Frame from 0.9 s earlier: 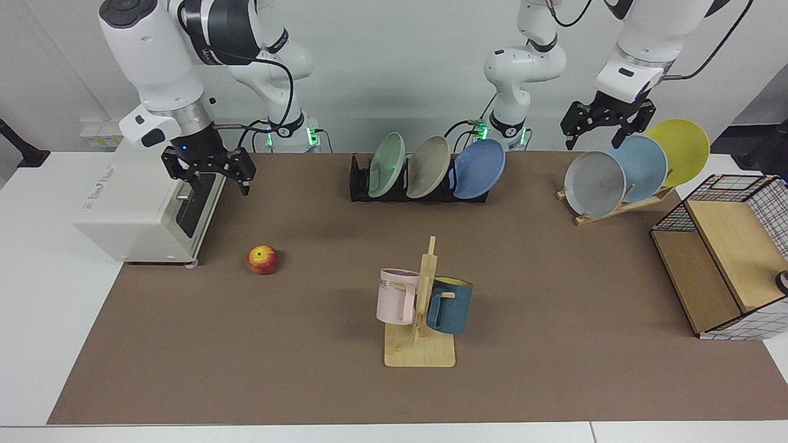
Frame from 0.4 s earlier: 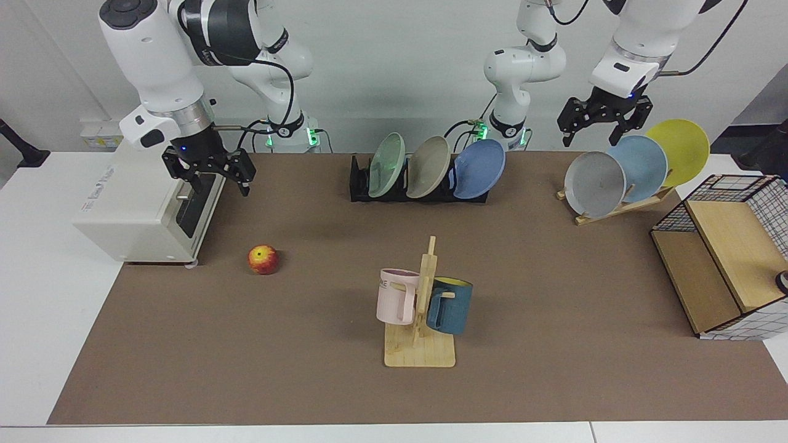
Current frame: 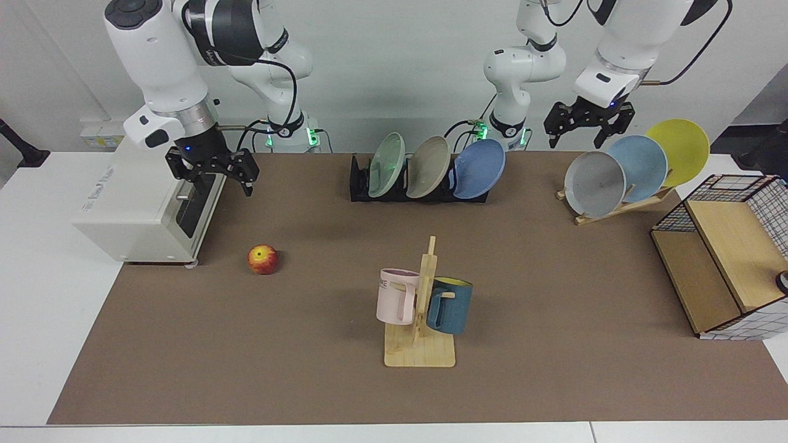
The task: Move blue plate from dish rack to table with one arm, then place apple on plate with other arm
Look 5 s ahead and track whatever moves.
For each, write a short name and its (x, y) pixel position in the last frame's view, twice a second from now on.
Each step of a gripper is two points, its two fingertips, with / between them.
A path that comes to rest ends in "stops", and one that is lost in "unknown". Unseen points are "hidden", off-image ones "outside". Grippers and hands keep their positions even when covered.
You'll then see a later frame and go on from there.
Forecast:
red apple: (262, 258) (262, 258) (262, 258) (261, 260) (259, 260) (247, 243) (250, 223) (272, 213) (309, 204) (374, 191) (419, 218)
blue plate: (477, 169) (477, 169) (477, 169) (477, 169) (495, 175) (489, 202) (462, 234) (440, 248) stops
left gripper: (201, 193)/(249, 194) (224, 232)/(269, 232) (244, 265)/(284, 262) (239, 267)/(276, 263) (241, 264)/(275, 262) (228, 247)/(265, 246) (230, 227)/(269, 225) (254, 218)/(293, 215) (291, 209)/(328, 206) (358, 196)/(392, 193) (405, 221)/(436, 219)
right gripper: (552, 148)/(597, 148) (506, 168)/(543, 171) (482, 167)/(516, 171) (492, 168)/(503, 170) (515, 170)/(524, 171) (516, 198)/(521, 195) (488, 233)/(492, 227) (467, 241)/(477, 242) (479, 225)/(502, 230) (532, 174)/(575, 181) (551, 164)/(599, 170)

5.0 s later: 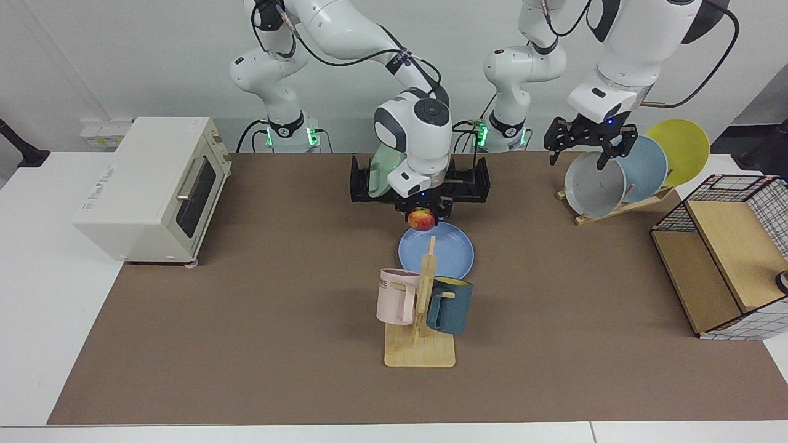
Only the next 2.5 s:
red apple: (421, 219) (427, 235) (430, 238) stops
left gripper: (406, 221)/(437, 220) (412, 238)/(442, 237) (404, 239)/(440, 238) (347, 246)/(390, 242) (249, 245)/(297, 235) (220, 213)/(270, 205)
right gripper: (552, 164)/(600, 170) (553, 164)/(602, 170) (561, 163)/(610, 168) stops

